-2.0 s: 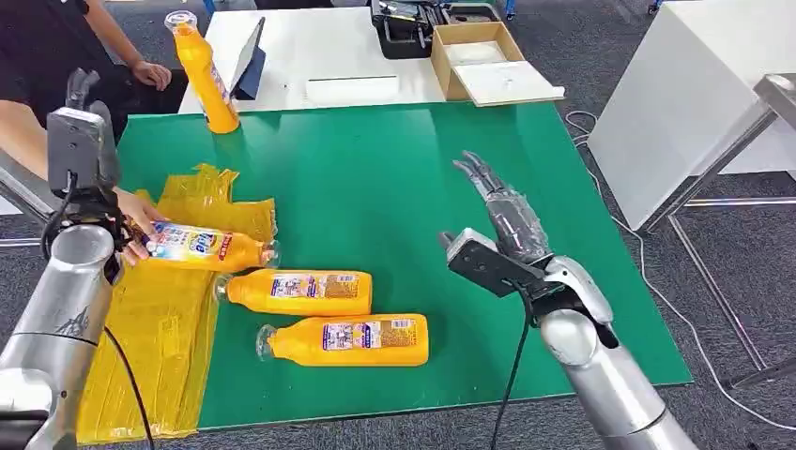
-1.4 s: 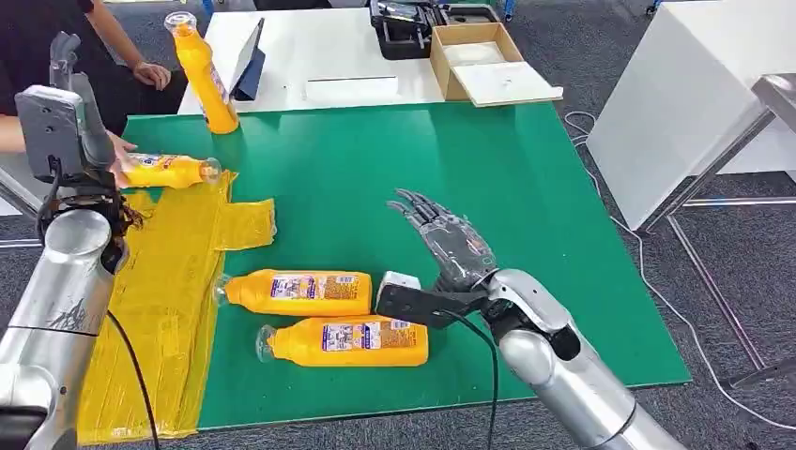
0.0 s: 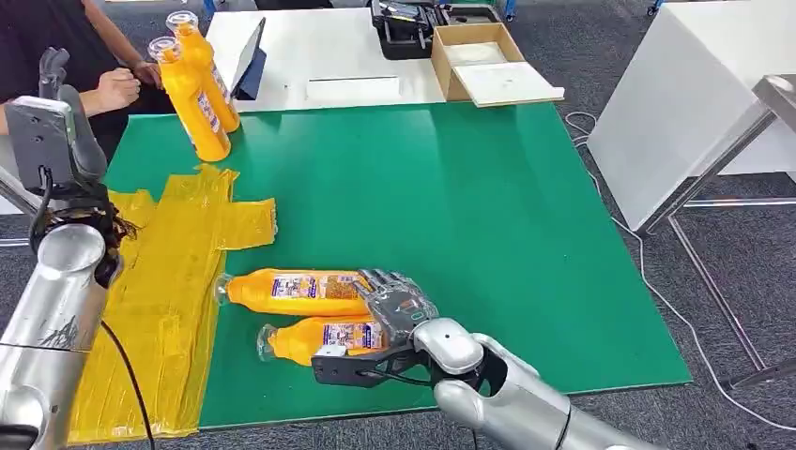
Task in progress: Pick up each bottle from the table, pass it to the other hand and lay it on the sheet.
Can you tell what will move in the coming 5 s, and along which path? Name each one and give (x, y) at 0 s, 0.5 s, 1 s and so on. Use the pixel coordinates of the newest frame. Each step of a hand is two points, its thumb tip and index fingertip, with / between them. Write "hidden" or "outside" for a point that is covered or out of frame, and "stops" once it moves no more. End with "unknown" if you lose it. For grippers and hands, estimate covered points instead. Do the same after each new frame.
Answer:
orange juice bottle: (347, 341) (347, 341) (347, 341) (346, 337) (345, 334) (345, 332) (349, 335) (353, 338) (355, 342) (356, 346) (356, 326)
orange juice bottle: (298, 292) (298, 292) (298, 292) (298, 284) (298, 277) stops
left robot hand: (70, 88)/(55, 50) (60, 92)/(47, 55) (48, 93)/(35, 56) (44, 95)/(32, 57) (42, 95)/(31, 56) (43, 92)/(32, 54) (34, 98)/(23, 61) (26, 104)/(14, 69) (21, 107)/(9, 72) stops
right robot hand: (345, 346)/(353, 282) (353, 364)/(362, 300) (357, 369)/(363, 308) (360, 362)/(367, 306) (362, 356)/(371, 304) (363, 356)/(372, 303) (369, 365)/(376, 306) (375, 373)/(381, 308) (377, 376)/(385, 312) (378, 375)/(388, 315) (380, 354)/(394, 296)

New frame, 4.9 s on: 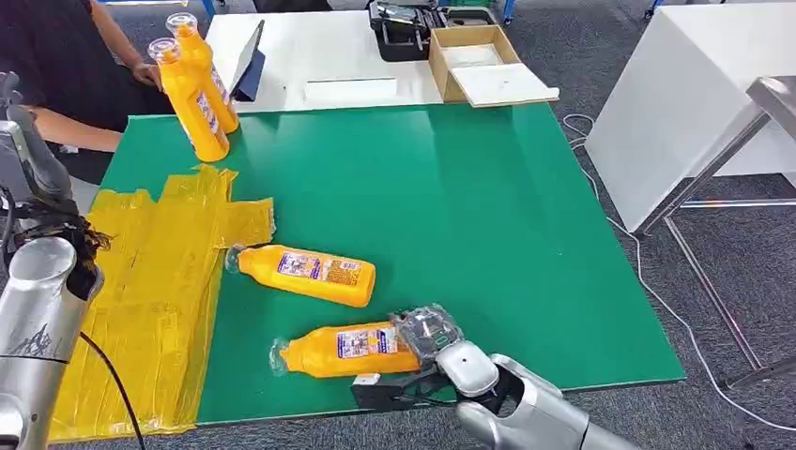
orange juice bottle: (357, 349) (353, 232) (383, 178) (429, 56) (450, 60) (471, 70) (409, 90) (394, 102) (379, 115) (396, 104) (433, 77)
left robot hand: (19, 107)/(7, 73) (6, 109)/(0, 77) (15, 109)/(10, 75) (142, 94)/(152, 83) (252, 127)/(224, 86) (327, 131)/(298, 60) (382, 106)/(347, 48) (380, 94)/(342, 40) (378, 83)/(337, 31) (351, 80)/(305, 30) (308, 84)/(255, 36)
right robot hand: (378, 374)/(391, 318) (389, 273)/(405, 208) (417, 225)/(435, 167) (446, 121)/(481, 62) (465, 121)/(501, 65) (480, 124)/(526, 70) (417, 148)/(471, 85) (401, 154)/(452, 96) (386, 160)/(432, 108) (394, 153)/(443, 101) (419, 136)/(476, 81)

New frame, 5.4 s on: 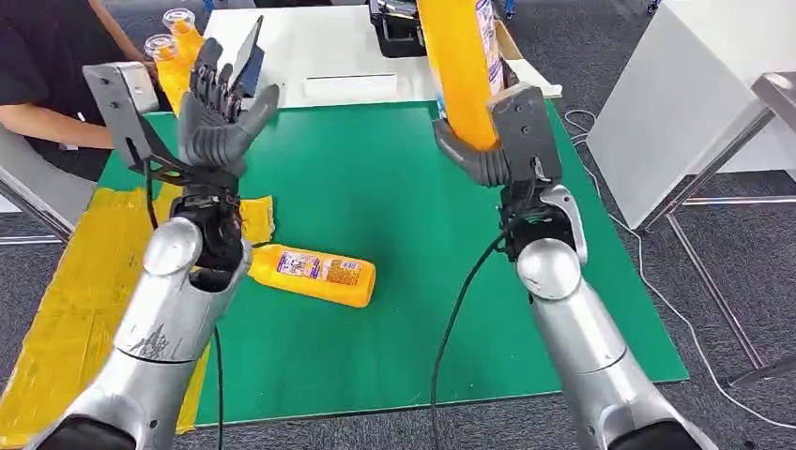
orange juice bottle: (463, 56) (492, 63) (511, 69) (490, 70) (469, 72) (379, 92) (320, 105) (287, 108) (280, 107) (271, 103) (273, 104)
left robot hand: (274, 87)/(215, 40) (317, 114)/(265, 60) (355, 135)/(309, 75) (372, 131)/(328, 68) (388, 128)/(348, 62) (382, 122)/(327, 65) (361, 117)/(302, 78) (341, 111)/(285, 83) (332, 108)/(281, 87) (324, 105)/(279, 91) (326, 108)/(280, 92)
right robot hand: (439, 123)/(501, 65) (463, 135)/(529, 78) (481, 145)/(547, 90) (472, 150)/(530, 92) (463, 154)/(512, 94) (409, 162)/(440, 98) (356, 175)/(383, 113) (321, 184)/(350, 122) (312, 183)/(341, 122) (306, 180)/(334, 121) (306, 183)/(336, 120)

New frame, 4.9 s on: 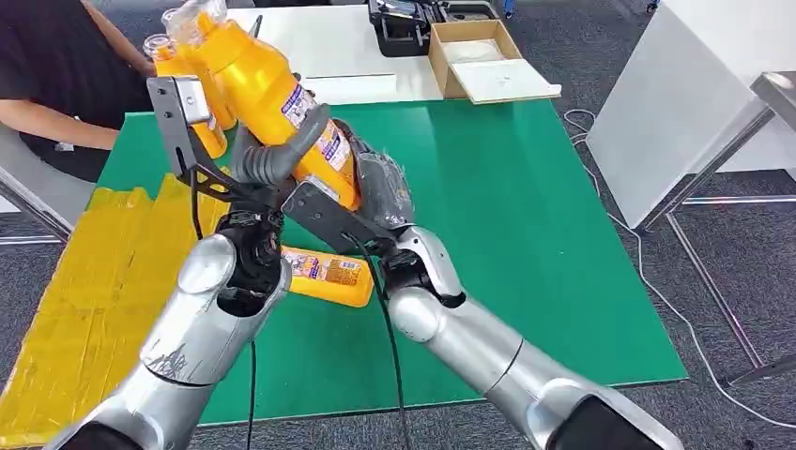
orange juice bottle: (271, 103) (279, 107) (238, 80) (205, 70) (201, 125) (198, 180) (206, 203) (221, 203) (238, 197) (265, 169) (292, 141)
orange juice bottle: (303, 275) (303, 275) (303, 275) (303, 275) (303, 275) (303, 275) (308, 276) (315, 278) stops
left robot hand: (325, 107)/(279, 92) (330, 111)/(284, 94) (287, 73)/(239, 59) (248, 57)/(202, 42) (223, 123)/(200, 94) (198, 190)/(197, 147) (201, 219)/(204, 173) (223, 225)/(216, 182) (244, 229)/(230, 189) (257, 229)/(246, 192) (270, 229)/(263, 194)
right robot hand: (306, 181)/(335, 121) (305, 191)/(343, 119) (332, 198)/(363, 140) (366, 200)/(390, 153) (422, 189)/(442, 133) (479, 177)/(494, 114) (500, 178)/(512, 110) (498, 187)/(508, 116) (494, 195)/(503, 123) (483, 198)/(491, 130) (472, 202)/(479, 137)

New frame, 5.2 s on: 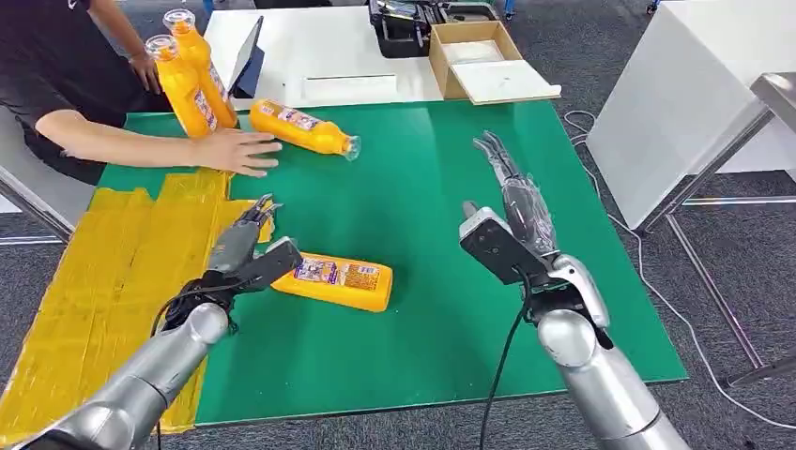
orange juice bottle: (302, 129) (301, 130) (301, 130) (306, 126) (305, 127) hidden (141, 55) (156, 78) stops
orange juice bottle: (321, 280) (321, 280) (321, 280) (322, 280) (327, 280) (337, 283) (356, 288) (371, 292) (383, 298) (396, 303) (404, 303)
left robot hand: (275, 229)/(270, 195) (263, 218)/(251, 181) (253, 212)/(236, 174) (253, 226)/(239, 192) (268, 234)/(260, 202) (275, 236)/(273, 208) (289, 244)/(294, 215) (302, 250)/(310, 220) (313, 254)/(324, 225) (323, 259)/(340, 230) (317, 249)/(335, 216)
right robot hand: (468, 204)/(474, 139) (466, 200)/(472, 135) (464, 198)/(470, 132) (460, 199)/(466, 135) (467, 202)/(475, 137) (472, 203)/(480, 138) (476, 201)/(487, 138) (475, 201)/(486, 138) (477, 202)/(487, 139) (480, 204)/(490, 140) (491, 201)/(505, 140)
human hand on the left: (252, 131)/(275, 137) outside outside (298, 71)/(310, 90) (296, 96)/(305, 117) outside (146, 62)/(161, 78) (131, 69)/(144, 80) outside outside outside

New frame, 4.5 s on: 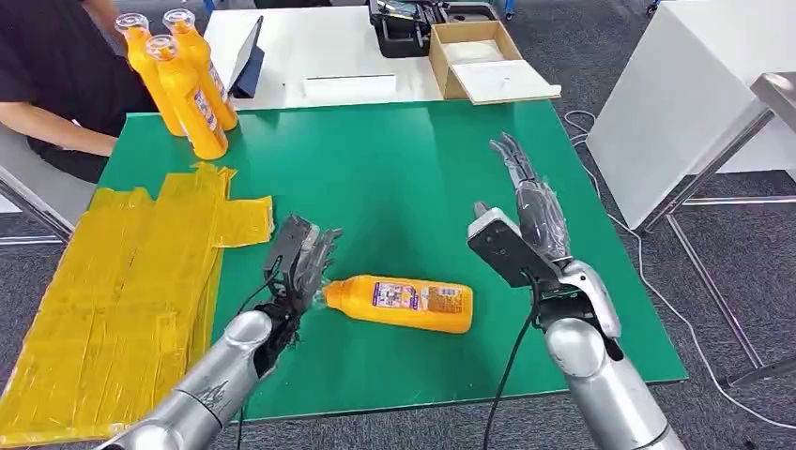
orange juice bottle: (396, 303) (404, 303) (404, 303) (404, 303) (404, 303) (402, 304) (392, 299) (385, 251) (378, 203) (440, 104) (418, 99)
left robot hand: (323, 259)/(340, 230) (317, 249)/(335, 216) (234, 196)/(239, 161) (151, 143)/(143, 106) (112, 123)/(100, 86) (101, 126)/(93, 87) (91, 126)/(87, 89) (86, 130)/(93, 97) (81, 133)/(98, 106) (177, 123)/(185, 95) (276, 134)/(261, 89)
right robot hand: (480, 204)/(490, 140) (491, 201)/(505, 140) (461, 242)/(475, 186) (431, 282)/(445, 232) (415, 310)/(432, 258) (409, 327)/(428, 271) (402, 326)/(417, 272) (403, 284)/(420, 234) (404, 242)/(423, 195) (433, 191)/(482, 125) (424, 184)/(465, 113)

